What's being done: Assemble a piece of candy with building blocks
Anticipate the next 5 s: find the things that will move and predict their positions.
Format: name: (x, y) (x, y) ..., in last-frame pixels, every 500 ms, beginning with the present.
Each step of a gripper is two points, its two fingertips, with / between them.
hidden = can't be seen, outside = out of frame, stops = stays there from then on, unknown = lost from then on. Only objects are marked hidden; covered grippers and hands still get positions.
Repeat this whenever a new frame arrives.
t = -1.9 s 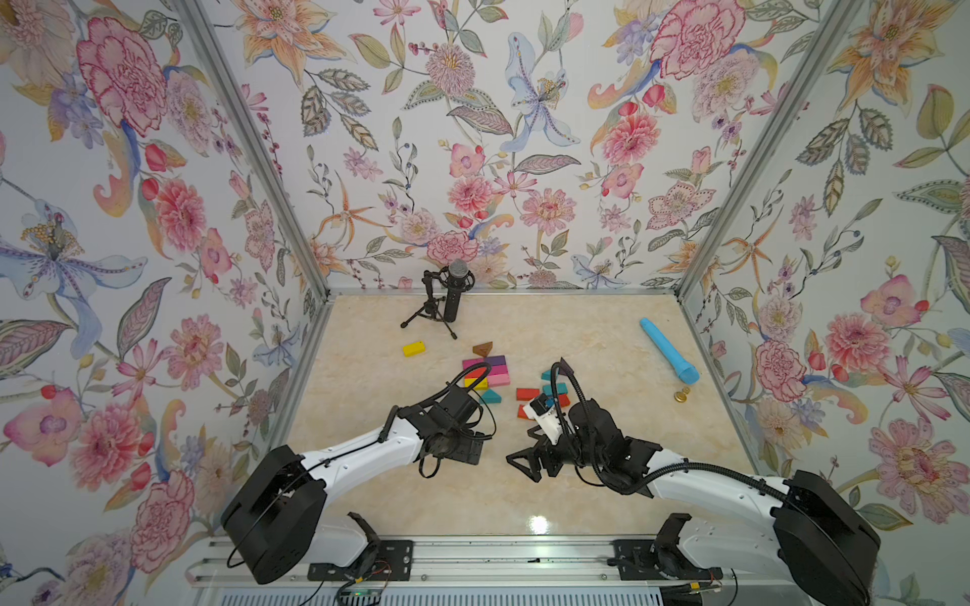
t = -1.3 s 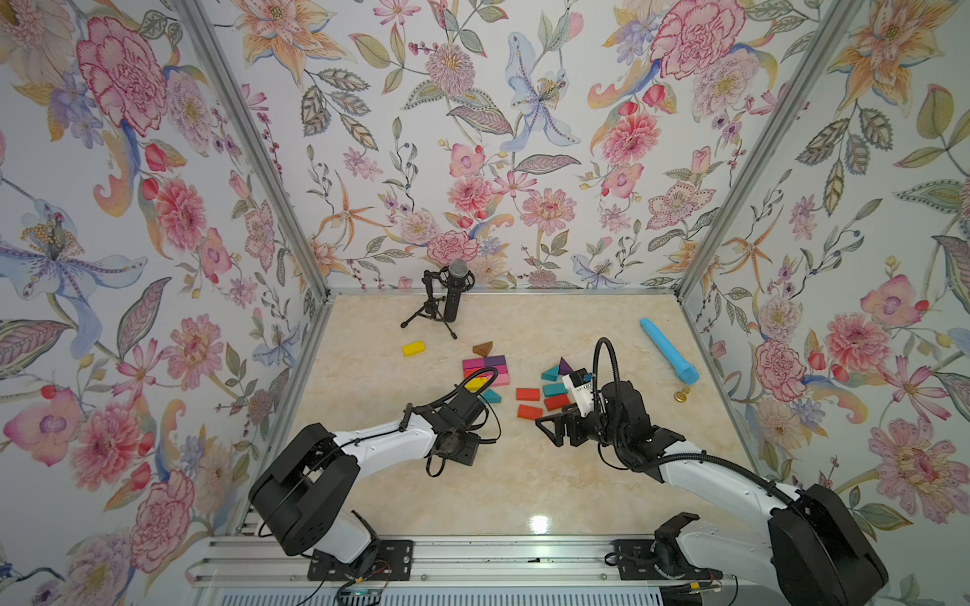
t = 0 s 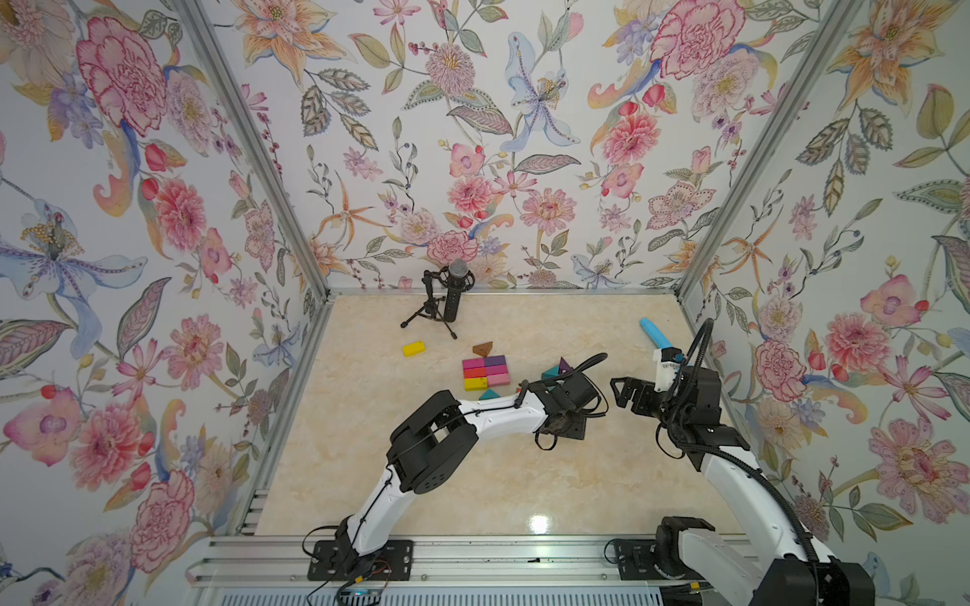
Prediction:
robot's left gripper: (558, 425)/(581, 429) (553, 425)/(582, 429) (534, 390)/(567, 393) (425, 359)/(458, 353) (394, 351)/(426, 342) (400, 351)/(430, 343) (404, 349)/(427, 343) (401, 363)/(421, 357) (500, 397)/(523, 399) (524, 425)/(546, 429) (521, 424)/(545, 430)
robot's right gripper: (612, 381)/(645, 388) (611, 380)/(644, 386) (579, 385)/(609, 383) (494, 402)/(517, 384) (465, 394)/(486, 377) (470, 388)/(495, 374) (486, 380)/(511, 367) (501, 377)/(528, 365) (561, 382)/(591, 381) (572, 382)/(602, 382) (577, 380)/(607, 382)

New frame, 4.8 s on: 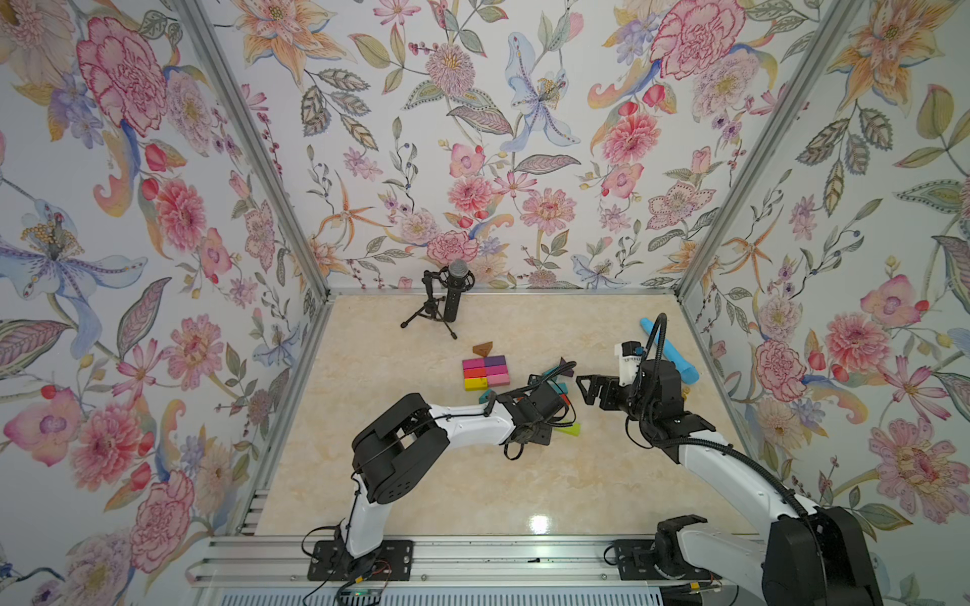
lime green block: (567, 427) (567, 427) (567, 427) hidden hidden hidden hidden hidden (559, 409) stops
yellow block: hidden hidden (530, 430) (530, 430) (530, 430) (530, 430) (530, 430) (530, 430) (530, 430) (539, 427) (549, 414)
robot's left gripper: (524, 425)/(546, 429) (519, 421)/(549, 428) (526, 393)/(557, 401) (497, 421)/(526, 425) (493, 419)/(522, 421) (493, 419)/(521, 421) (491, 418)/(519, 420) (489, 418)/(517, 420) (508, 448)/(537, 452) (529, 447)/(558, 452) (531, 437)/(559, 440)
robot's right gripper: (577, 379)/(608, 381) (577, 381)/(607, 383) (572, 401)/(602, 404) (550, 436)/(579, 439) (544, 435)/(574, 438) (537, 424)/(567, 425) (532, 419)/(561, 420) (530, 419)/(559, 420) (569, 402)/(598, 408) (578, 401)/(607, 409) (582, 400)/(610, 408)

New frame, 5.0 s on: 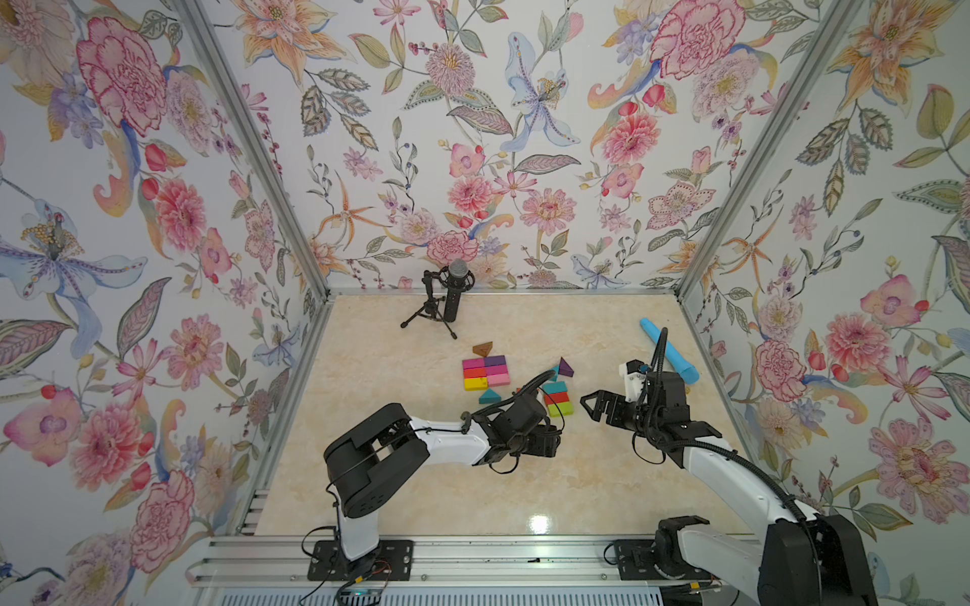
robot's left gripper: (531, 437)/(559, 440) (531, 430)/(559, 432) (531, 428)/(557, 429) (523, 411)/(549, 407) (519, 397)/(543, 386) (518, 388)/(542, 378) (511, 390)/(535, 380) (505, 394)/(529, 384) stops
robot's right gripper: (582, 400)/(610, 408) (582, 403)/(611, 411) (582, 403)/(611, 412) (574, 389)/(598, 399) (566, 383)/(587, 393) (548, 380)/(569, 389) (545, 378)/(566, 387) (544, 375)/(563, 386) (542, 377)/(561, 388) (544, 376)/(560, 389) (547, 385)/(571, 395)

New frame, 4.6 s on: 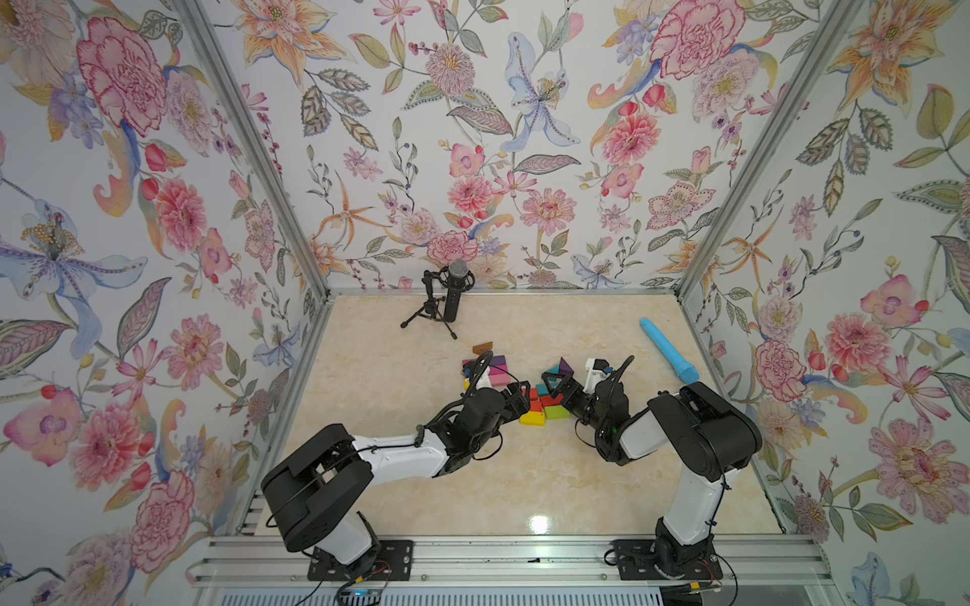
robot's left gripper: (505, 394)/(528, 384) (498, 393)/(523, 387) (455, 379)/(482, 374) (453, 386)/(480, 380) (454, 386)/(480, 381) (463, 390)/(491, 383) (500, 411)/(525, 397) (518, 408)/(538, 389) (516, 404)/(536, 382) (512, 402)/(532, 379) (511, 399)/(530, 376)
robot's right gripper: (544, 376)/(561, 389) (548, 384)/(574, 391) (519, 415)/(548, 412) (506, 429)/(535, 425) (505, 429)/(534, 425) (512, 409)/(540, 406) (568, 383)/(594, 390) stops

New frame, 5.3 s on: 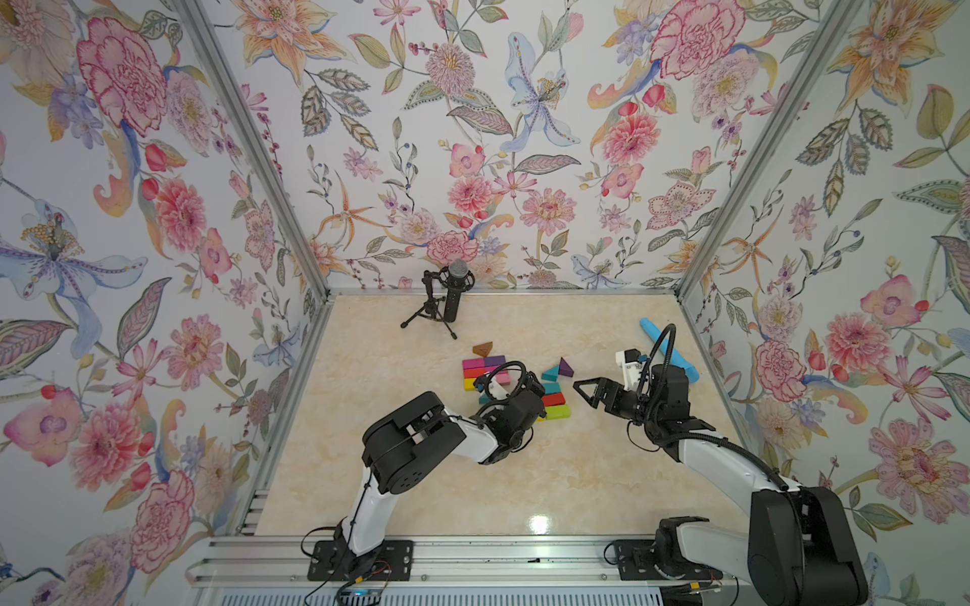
robot's left gripper: (512, 396)/(531, 373) (515, 394)/(534, 372) (519, 392)/(538, 371) (521, 391)/(544, 372) (522, 372)/(548, 356) (522, 322)/(557, 322) (528, 344)/(557, 355) (540, 351)/(564, 363) (540, 357)/(563, 369) (538, 362)/(560, 375) (535, 366)/(556, 378)
robot's right gripper: (575, 385)/(594, 392) (575, 384)/(595, 392) (577, 383)/(596, 391) (579, 385)/(598, 394) (585, 387)/(608, 395) (586, 373)/(613, 381) stops

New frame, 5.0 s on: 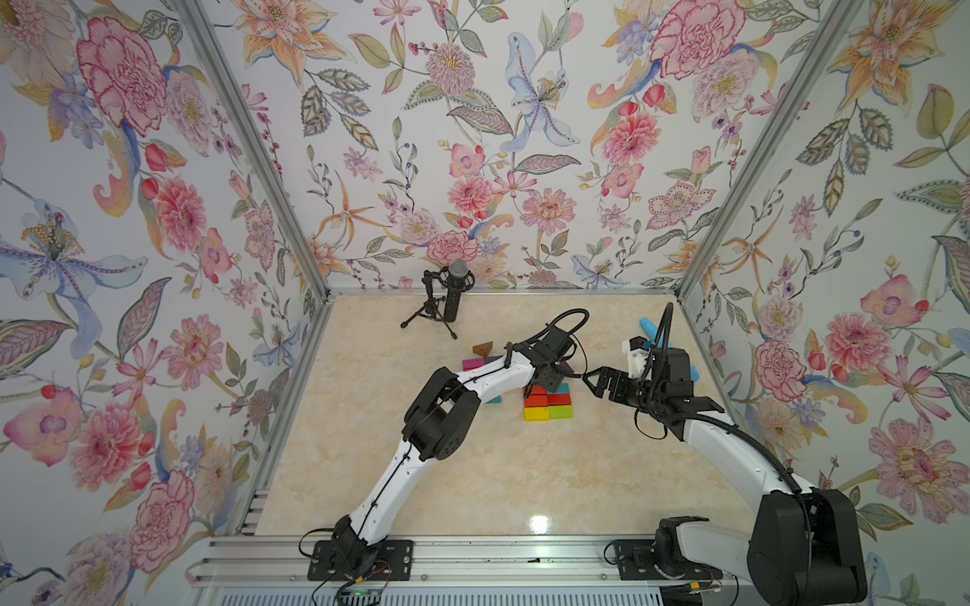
robot's left gripper: (535, 367)/(555, 378) (537, 368)/(555, 378) (538, 369)/(553, 377) (534, 369)/(549, 376) (529, 368)/(546, 377) (533, 354)/(554, 364) (536, 342)/(551, 349) (536, 350)/(550, 356) (536, 357)/(549, 362) (535, 362)/(548, 367) (527, 359)/(548, 366)
robot's right gripper: (584, 377)/(611, 385) (584, 377)/(611, 385) (583, 378)/(611, 386) (581, 379)/(608, 387) (579, 380)/(607, 388) (580, 382)/(608, 390) (579, 395)/(608, 403) stops

